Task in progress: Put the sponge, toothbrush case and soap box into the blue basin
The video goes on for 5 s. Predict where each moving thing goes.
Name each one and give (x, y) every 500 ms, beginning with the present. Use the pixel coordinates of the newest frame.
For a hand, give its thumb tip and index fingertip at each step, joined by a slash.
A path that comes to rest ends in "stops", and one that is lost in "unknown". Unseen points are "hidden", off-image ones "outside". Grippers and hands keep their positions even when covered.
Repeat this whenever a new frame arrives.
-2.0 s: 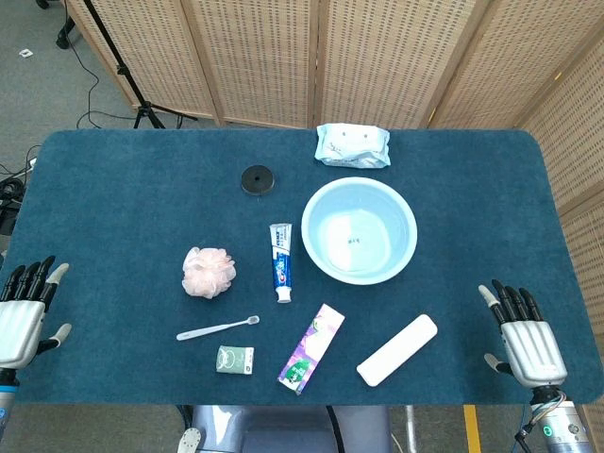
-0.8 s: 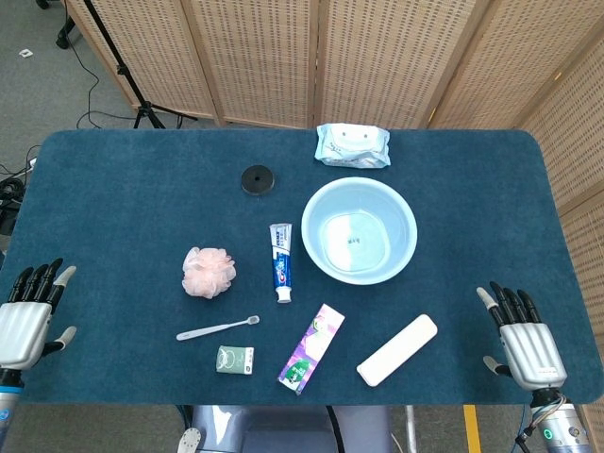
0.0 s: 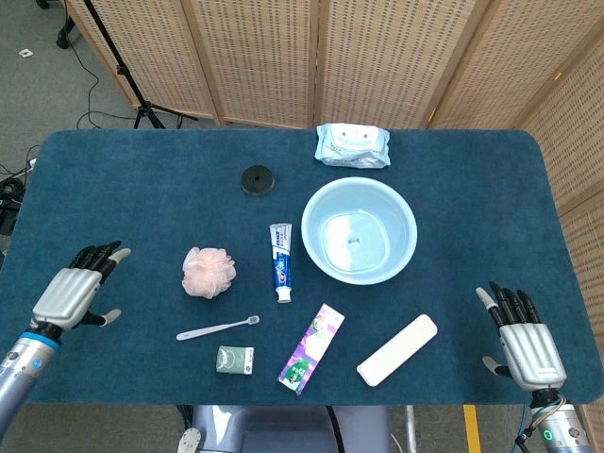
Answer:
pink bath sponge: (209, 272) (209, 272) (209, 272) (210, 270) (212, 268) (208, 249) (222, 218) (273, 204) (323, 209) (342, 219) (344, 222)
left robot hand: (119, 311)/(128, 250) (151, 302)/(168, 243) (177, 301)/(196, 245) (192, 298)/(213, 245) (190, 283)/(205, 245) (183, 260)/(196, 226) (193, 232)/(206, 192) (245, 218)/(258, 178) (296, 221)/(312, 183) (314, 228)/(331, 189) (305, 232)/(325, 180)
right robot hand: (484, 359)/(478, 289) (480, 360)/(473, 291) (482, 360)/(476, 290) (486, 357)/(482, 287) (487, 356)/(484, 286) (488, 356)/(485, 286) (488, 357)/(486, 285) (494, 354)/(494, 283) (505, 350)/(510, 278) stops

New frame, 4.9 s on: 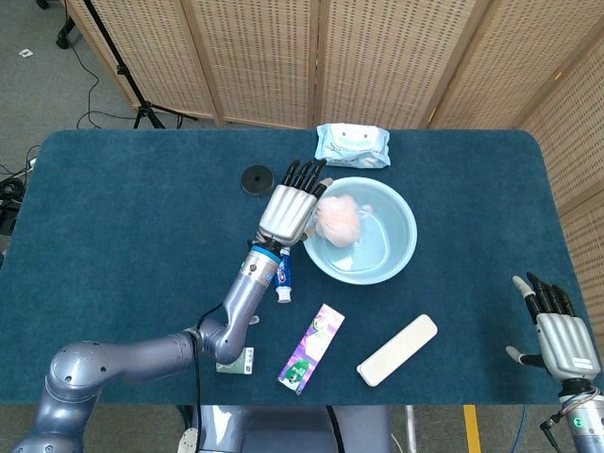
pink bath sponge: (339, 220) (363, 230) (377, 236) stops
left robot hand: (311, 232)/(331, 180) (280, 233)/(302, 178) (219, 242)/(244, 183) (148, 290)/(166, 228) (106, 327)/(115, 263) (93, 339)/(95, 274) (94, 339)/(96, 274) (98, 340)/(99, 274) (101, 340)/(102, 275) stops
right robot hand: (508, 348)/(514, 277) (504, 350)/(509, 279) (499, 353)/(500, 282) (492, 356)/(490, 285) (485, 358)/(480, 289) (476, 363)/(466, 295) (452, 374)/(436, 309) (416, 380)/(394, 326) (397, 381)/(373, 331) (398, 379)/(375, 335) (397, 376)/(381, 344)

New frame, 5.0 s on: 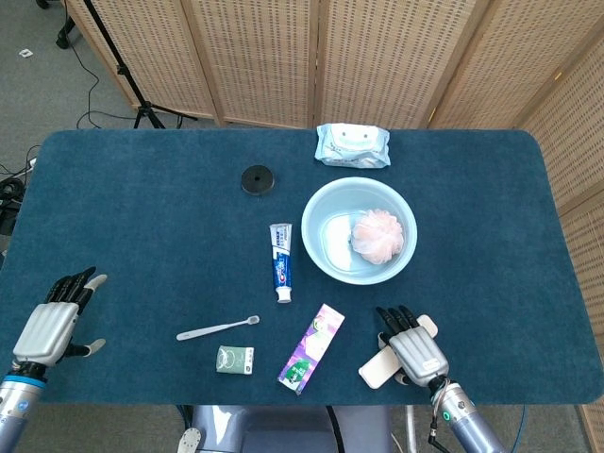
white and pink toothbrush case: (398, 352) (403, 353) (406, 350) (414, 333) (425, 306) (410, 287) (387, 261) (368, 241) (357, 235) (350, 226) (350, 226)
left robot hand: (104, 342)/(106, 276) (104, 340)/(104, 274) (102, 338)/(101, 273) (98, 337)/(96, 271) (96, 336)/(93, 270) (96, 336)/(93, 270) (98, 338)/(97, 273) (101, 340)/(102, 277) (99, 338)/(99, 275) (102, 339)/(101, 275) (105, 342)/(106, 278)
right robot hand: (397, 376)/(381, 344) (400, 374)/(386, 347) (402, 371)/(389, 344) (410, 355)/(396, 326) (420, 329)/(406, 299) (405, 311)/(390, 280) (383, 286)/(368, 255) (363, 263)/(348, 235) (353, 256)/(335, 223) (360, 257)/(343, 210) (393, 289)/(373, 236)

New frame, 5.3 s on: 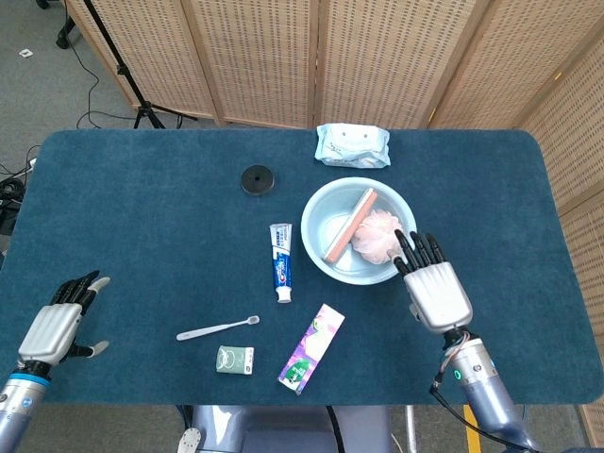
left robot hand: (107, 344)/(109, 279) (109, 344)/(112, 280) (115, 346)/(118, 282) (117, 348)/(121, 282) (121, 347)/(127, 281) (145, 352)/(158, 287) (174, 363)/(195, 301) (199, 374)/(226, 317) (215, 376)/(240, 328) (227, 377)/(249, 337) (234, 377)/(250, 345)
right robot hand: (412, 308)/(391, 252) (438, 344)/(422, 287) (449, 357)/(437, 296) (458, 356)/(449, 290) (464, 354)/(457, 287) (465, 354)/(460, 286) (468, 352)/(464, 284) (472, 350)/(470, 281) (477, 348)/(477, 279) (483, 347)/(485, 277) (487, 346)/(490, 276)

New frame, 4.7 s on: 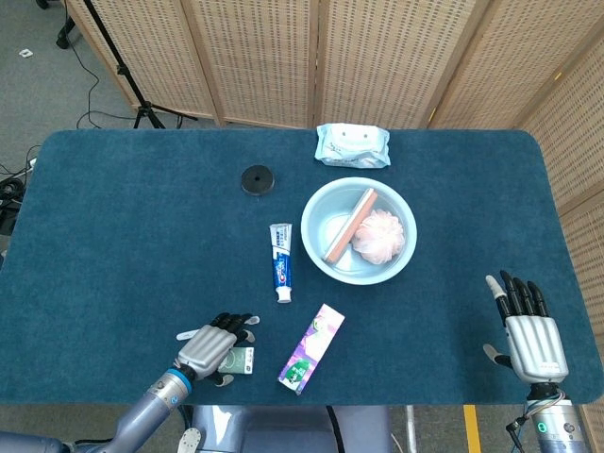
green soap box: (235, 360) (231, 356) (223, 327) (217, 284) (231, 243) (283, 212) (324, 207) (349, 224) (336, 222) (330, 215) (327, 213)
left robot hand: (231, 378)/(252, 340) (234, 371)/(247, 342) (226, 342)/(237, 313) (221, 299)/(231, 270) (235, 258)/(244, 228) (285, 226)/(296, 198) (326, 220)/(337, 193) (351, 237)/(362, 210) (347, 242)/(363, 197) (284, 216)/(309, 167) (203, 234)/(225, 182)
right robot hand: (485, 346)/(488, 277) (487, 346)/(491, 276) (487, 346)/(491, 277) (488, 347)/(491, 277) (490, 347)/(494, 277) (494, 346)/(500, 277) (501, 342)/(512, 273) (509, 339)/(522, 270) (510, 339)/(523, 270) (501, 341)/(509, 273) (491, 344)/(495, 275)

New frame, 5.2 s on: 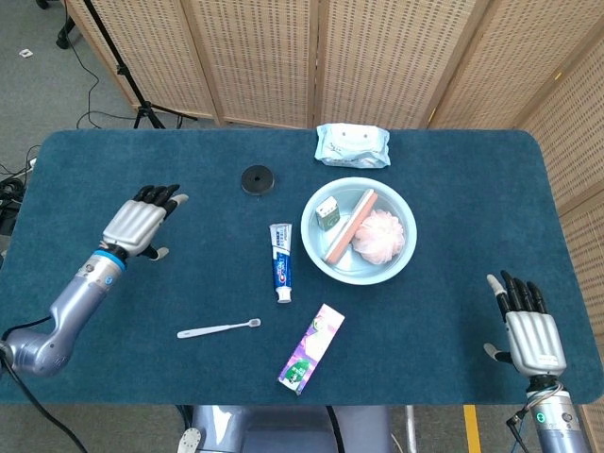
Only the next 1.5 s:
left robot hand: (167, 250)/(186, 197) (115, 289)/(124, 231) (89, 325)/(89, 266) (87, 323)/(86, 264)
right robot hand: (486, 345)/(489, 276) (477, 350)/(477, 280) (473, 353)/(468, 284) (465, 359)/(458, 291)

